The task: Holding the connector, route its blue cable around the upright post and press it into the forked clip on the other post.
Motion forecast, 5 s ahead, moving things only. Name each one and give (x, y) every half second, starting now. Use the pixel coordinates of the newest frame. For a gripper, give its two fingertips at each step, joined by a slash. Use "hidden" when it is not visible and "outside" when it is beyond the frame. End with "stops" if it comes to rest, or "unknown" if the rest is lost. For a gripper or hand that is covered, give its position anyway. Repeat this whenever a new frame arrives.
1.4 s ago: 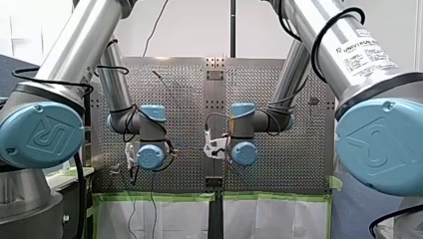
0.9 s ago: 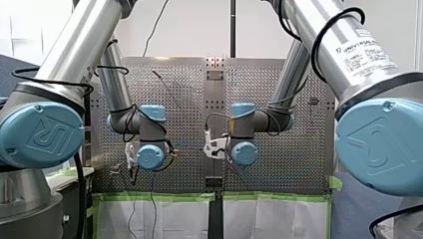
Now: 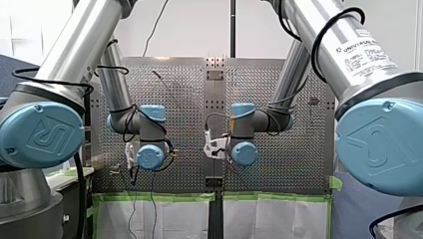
blue cable with connector: (154, 182) (154, 182) (154, 182) (154, 182) (154, 182) (154, 182) (154, 182) (154, 182) (150, 184) (145, 187) (142, 188)
left gripper: (161, 148)/(161, 153) (161, 148)/(161, 153) (161, 148)/(161, 153) (161, 148)/(161, 153) (161, 148)/(161, 153) (161, 148)/(161, 153) (161, 148)/(161, 153) (161, 148)/(161, 153) (158, 151)/(158, 155) (154, 154)/(154, 158) (151, 156)/(151, 160)
right gripper: (235, 147)/(235, 152) (235, 147)/(235, 152) (235, 147)/(235, 152) (235, 147)/(235, 152) (235, 147)/(235, 152) (235, 147)/(235, 152) (235, 147)/(235, 152) (235, 149)/(235, 153) (235, 155)/(235, 159) (236, 162)/(236, 166) (237, 166)/(237, 170)

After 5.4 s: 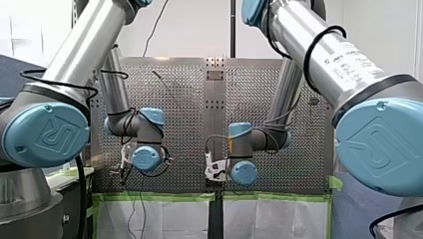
blue cable with connector: (143, 186) (152, 176) (154, 166) (149, 154) (146, 142) (139, 134) (133, 127) (133, 126) (131, 131) (122, 132) (125, 131)
left gripper: (154, 153)/(154, 158) (161, 137)/(161, 142) (164, 122)/(164, 127) (161, 104)/(161, 109) (159, 86)/(159, 91) (155, 74)/(156, 78) (152, 61)/(152, 65) (146, 61)/(146, 64) (138, 67)/(139, 71) (132, 71)/(133, 75) (134, 67)/(135, 70)
right gripper: (235, 165)/(235, 170) (229, 141)/(229, 145) (225, 116)/(225, 120) (224, 90)/(224, 94) (226, 74)/(226, 78) (225, 72)/(225, 77) (225, 70)/(225, 75) (225, 69)/(225, 73) (225, 71)/(225, 75) (223, 77)/(223, 81) (224, 80)/(224, 85)

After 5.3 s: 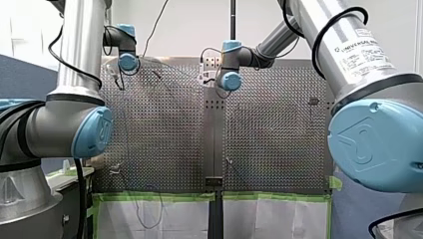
blue cable with connector: (126, 130) (128, 132) (130, 135) (132, 137) (135, 139) (140, 140) (143, 138) (144, 135) (148, 129) (153, 127) (158, 128)
left gripper: (135, 64)/(136, 68) (137, 70)/(137, 74) (138, 76)/(138, 80) (139, 82)/(139, 86) (139, 85)/(140, 89) (142, 90)/(143, 94) stops
right gripper: (224, 82)/(224, 86) (224, 86)/(224, 91) (223, 91)/(223, 95) (223, 95)/(223, 100) (227, 104)/(227, 109) (232, 123)/(232, 128) (236, 137)/(236, 142) (237, 148)/(237, 152) (245, 167)/(245, 172) (254, 180)/(254, 184) (259, 190)/(259, 195)

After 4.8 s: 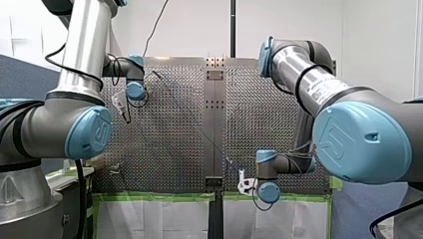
blue cable with connector: (156, 127) (161, 131) (164, 134) (168, 137) (173, 140) (175, 144) (175, 145) (172, 144) stops
right gripper: (259, 185)/(259, 189) (260, 199)/(260, 203) outside outside (266, 224)/(266, 228) (268, 208)/(268, 213) (269, 191)/(269, 196) (269, 174)/(269, 179) (269, 161)/(269, 166) stops

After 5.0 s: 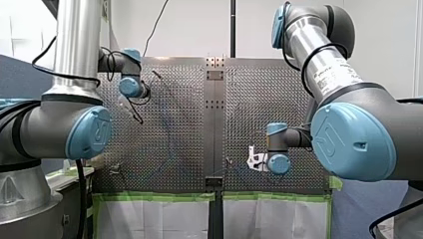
left gripper: (145, 89)/(147, 93) (139, 74)/(141, 78) (135, 60)/(137, 63) (141, 47)/(143, 50) (145, 44)/(147, 46) (145, 54)/(148, 55) (143, 60)/(146, 60) (139, 62)/(142, 61) (136, 61)/(140, 60) (138, 69)/(142, 68) (142, 80)/(146, 79)

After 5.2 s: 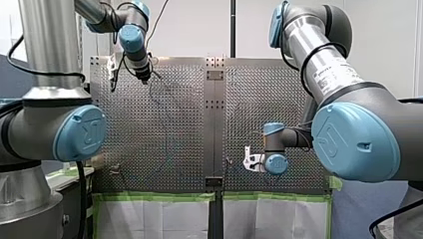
left gripper: (143, 84)/(147, 83) (157, 82)/(161, 81) (165, 93)/(169, 93) (161, 96)/(165, 96) (153, 90)/(157, 91) (156, 87)/(160, 88) (159, 87)/(163, 89) (158, 86)/(162, 88) (158, 87)/(162, 89) (159, 90)/(162, 92) (163, 100)/(167, 102)

